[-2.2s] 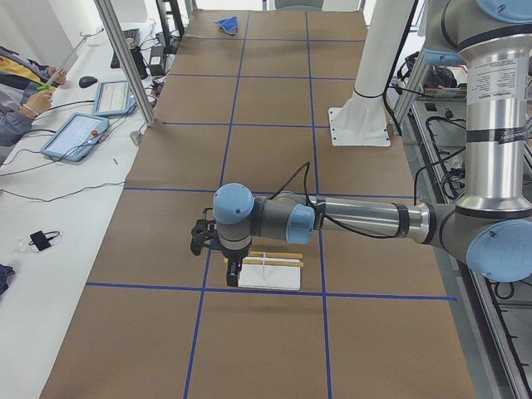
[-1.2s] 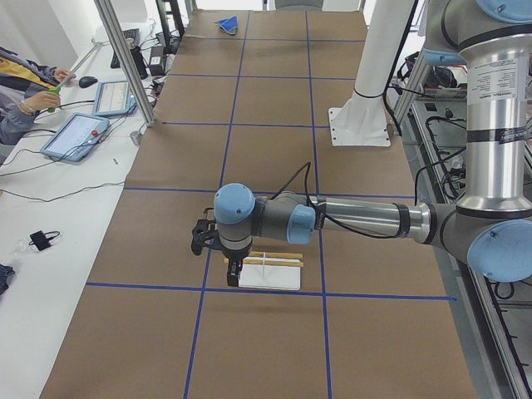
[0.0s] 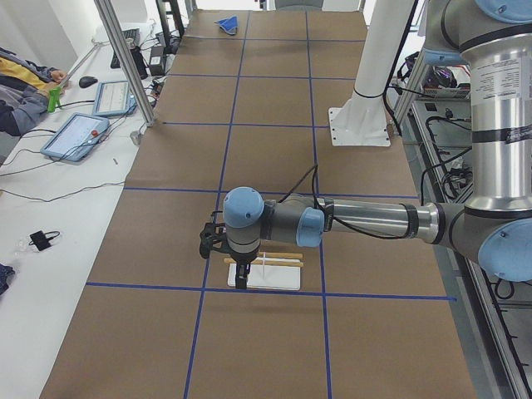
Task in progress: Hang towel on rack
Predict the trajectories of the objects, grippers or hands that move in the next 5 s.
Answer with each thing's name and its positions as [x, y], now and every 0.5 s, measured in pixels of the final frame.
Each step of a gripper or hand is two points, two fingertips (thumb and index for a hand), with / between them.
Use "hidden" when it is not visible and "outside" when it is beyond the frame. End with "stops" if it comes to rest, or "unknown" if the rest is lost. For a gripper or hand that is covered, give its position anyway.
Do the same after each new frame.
hand on the left: [52, 86]/[56, 87] [52, 85]/[57, 86] [52, 84]/[57, 85] [52, 84]/[57, 84] [52, 83]/[57, 84] [43, 77]/[42, 77] [34, 71]/[27, 69] [34, 71]/[27, 71] [36, 73]/[29, 74] [40, 74]/[36, 75] [47, 73]/[46, 74]
hand on the right: [61, 73]/[66, 77] [61, 74]/[65, 78] [61, 75]/[65, 78] [60, 75]/[65, 78] [60, 75]/[64, 79] [57, 76]/[57, 82] [54, 77]/[49, 85] [54, 77]/[49, 85] [55, 77]/[50, 85] [55, 74]/[49, 81] [56, 71]/[49, 75]
robot's right gripper: [264, 16]/[259, 10] [248, 21]/[242, 14] [243, 27]/[236, 21] [240, 32]/[233, 25] [237, 36]/[230, 29] [240, 39]/[232, 33] [243, 41]/[235, 35] [241, 39]/[237, 36] [238, 35]/[237, 35] [230, 21]/[229, 21] [226, 4]/[226, 4]

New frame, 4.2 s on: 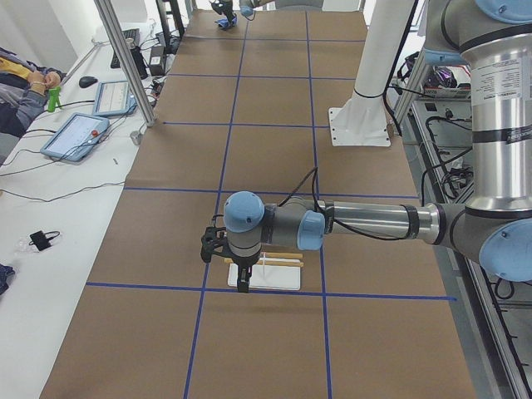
blue towel: [226, 23] [227, 20] [228, 16] [229, 14] [234, 22] [239, 30] [241, 32] [244, 34] [246, 37] [249, 39] [251, 39]
hand on the left: [37, 74]/[30, 76] [43, 73]/[41, 75] [50, 73]/[51, 73] [56, 72]/[61, 72] [54, 71]/[59, 73] [52, 71]/[57, 74] [51, 69]/[57, 71] [50, 66]/[57, 68] [49, 67]/[49, 69] [46, 68]/[41, 69] [45, 65]/[40, 66]
hand on the right: [55, 76]/[50, 85] [55, 73]/[49, 78] [56, 69]/[48, 72] [57, 66]/[48, 66] [58, 65]/[51, 66] [60, 65]/[55, 67] [59, 65]/[55, 67] [44, 68]/[38, 73] [32, 69]/[23, 73] stops
robot's left gripper: [244, 286]/[248, 257] [244, 284]/[248, 255] [244, 282]/[248, 252] [229, 255]/[238, 227] [226, 197]/[228, 170] [229, 153]/[222, 129] [223, 153]/[221, 128] [223, 142]/[226, 117] [244, 121]/[243, 97] [249, 101]/[239, 80] [248, 91]/[230, 78]
robot's right gripper: [235, 30]/[234, 30] [227, 13]/[227, 13] [228, 0]/[228, 0] [231, 0]/outside [236, 13]/[236, 13] [241, 17]/[241, 17] [244, 18]/[243, 18] [246, 20]/[246, 20] [249, 22]/[249, 22] [252, 22]/[252, 22] [255, 23]/[255, 23]

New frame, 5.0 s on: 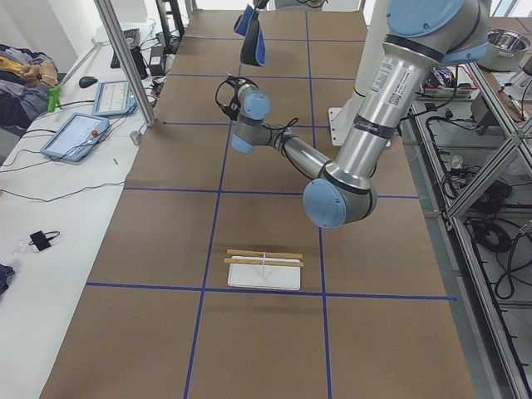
blue towel: [251, 39] [253, 41] [255, 42] [257, 44] [257, 44] [258, 45] [258, 45] [259, 44] [260, 44] [261, 44] [265, 44]
hand on the left: [45, 66]/[41, 66] [42, 64]/[38, 64] [39, 62]/[35, 62] [37, 60]/[33, 61] [42, 62]/[43, 64] [46, 64]/[51, 67] [29, 54]/[30, 53] [13, 44]/[9, 39] [8, 40]/[2, 34] [12, 41]/[6, 37] [25, 51]/[24, 50]
hand on the right: [28, 70]/[20, 76] [33, 69]/[25, 75] [37, 68]/[31, 74] [42, 66]/[36, 72] [45, 62]/[45, 64] [48, 58]/[53, 57] [46, 61]/[46, 61] [45, 63]/[39, 65] [44, 64]/[37, 66] [45, 65]/[38, 67] [49, 68]/[45, 72]
robot's left gripper: [248, 91]/[230, 78] [247, 92]/[231, 76] [243, 91]/[241, 68] [259, 79]/[247, 61] [262, 74]/[243, 64] stops
robot's right gripper: [255, 23]/[255, 23] [258, 26]/[257, 26] [261, 31]/[260, 31] [261, 35]/[261, 35] [262, 37]/[262, 37] [262, 37]/[262, 37] [262, 36]/[261, 36] [264, 35]/[264, 35] [265, 36]/[265, 36] [267, 36]/[266, 36] [273, 37]/[273, 37]

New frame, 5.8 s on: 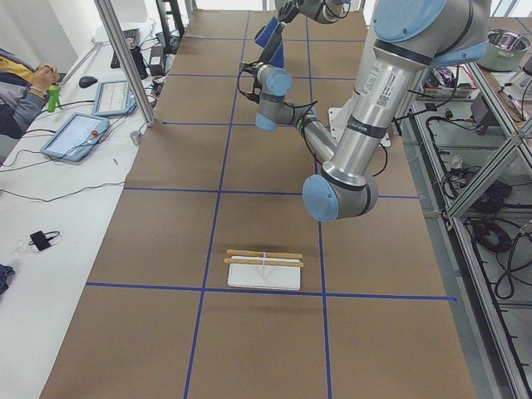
blue towel: [271, 44] [272, 44] [272, 45] [269, 51] [260, 66] [252, 81] [246, 110] [241, 153] [236, 197] [238, 224] [245, 238]
robot's left gripper: [265, 74]/[245, 67] [267, 74]/[247, 67] [268, 75]/[252, 69] [263, 73]/[263, 73] [261, 73]/[261, 72] [249, 79]/[249, 79] [225, 91]/[225, 90] [208, 124]/[208, 123] [212, 172]/[212, 171] [224, 212]/[224, 211] [237, 227]/[237, 226]
robot's right gripper: [277, 35]/[277, 35] [277, 36]/[277, 36] [277, 36]/[277, 36] [278, 36]/[277, 36] [277, 35]/[277, 35] [282, 25]/[275, 27] [278, 20]/[271, 22] [272, 23]/[266, 23] [264, 30]/[260, 27] stops

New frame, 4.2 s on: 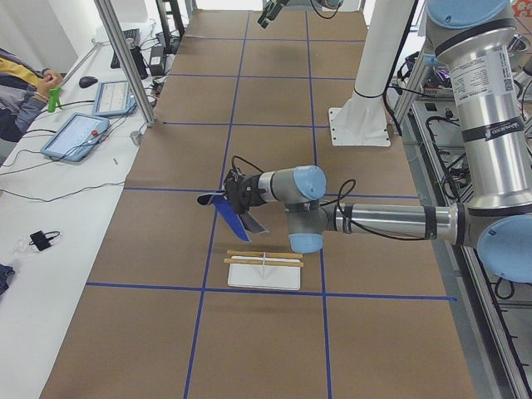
blue towel: [234, 216] [241, 230] [248, 244] [255, 255] [261, 263] [265, 264] [268, 262] [269, 262] hidden hidden hidden
robot's left gripper: [218, 194]/[218, 194] [227, 215]/[227, 215] [244, 239]/[244, 239] [248, 264]/[248, 263] [255, 282]/[254, 281] [264, 295]/[262, 291] [267, 301]/[255, 279] [252, 297]/[243, 268] [216, 308]/[216, 276] [180, 314]/[188, 282] [176, 284]/[186, 253]
robot's right gripper: [262, 31]/[259, 28] [262, 31]/[259, 28] [260, 30]/[258, 26] [255, 25]/[256, 18] [254, 22]/[253, 12] [253, 21]/[252, 11] [252, 20]/[252, 10] [253, 16]/[253, 7] [250, 9]/outside [247, 6]/outside [253, 10]/[250, 3]

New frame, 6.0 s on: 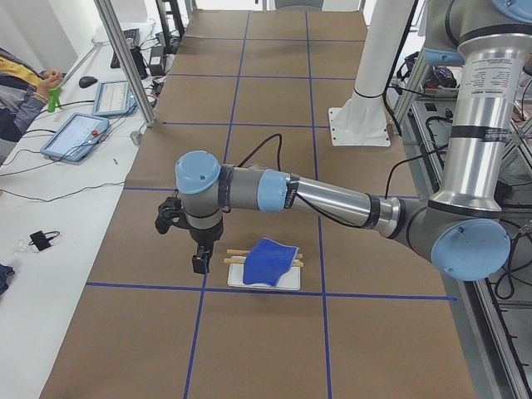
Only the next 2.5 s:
robot's left gripper: [206, 270]/[215, 241] [215, 264]/[225, 236] [216, 263]/[227, 236] [216, 262]/[227, 235] [215, 260]/[226, 233] [212, 254]/[224, 228]

